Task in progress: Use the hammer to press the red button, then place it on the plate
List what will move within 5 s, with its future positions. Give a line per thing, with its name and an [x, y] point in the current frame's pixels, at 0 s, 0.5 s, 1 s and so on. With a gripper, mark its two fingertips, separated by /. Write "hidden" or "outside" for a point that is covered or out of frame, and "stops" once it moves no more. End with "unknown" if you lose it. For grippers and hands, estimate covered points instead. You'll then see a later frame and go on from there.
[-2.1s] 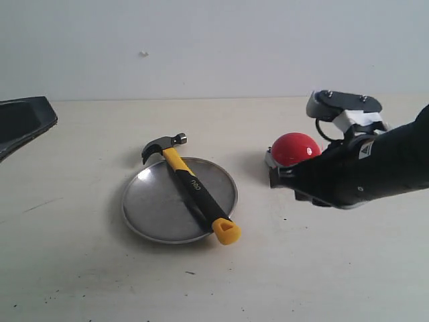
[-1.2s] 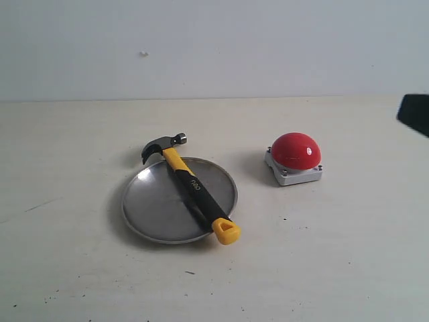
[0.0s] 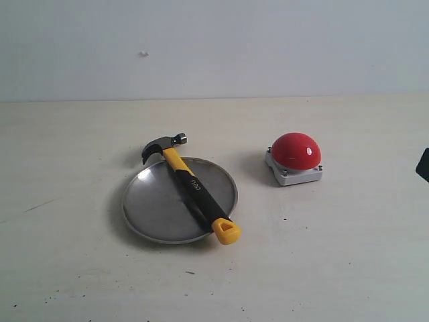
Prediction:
robot's right gripper: [421, 162]/[421, 162] [420, 162]/[421, 162] [420, 162]/[421, 162] outside outside outside outside stops

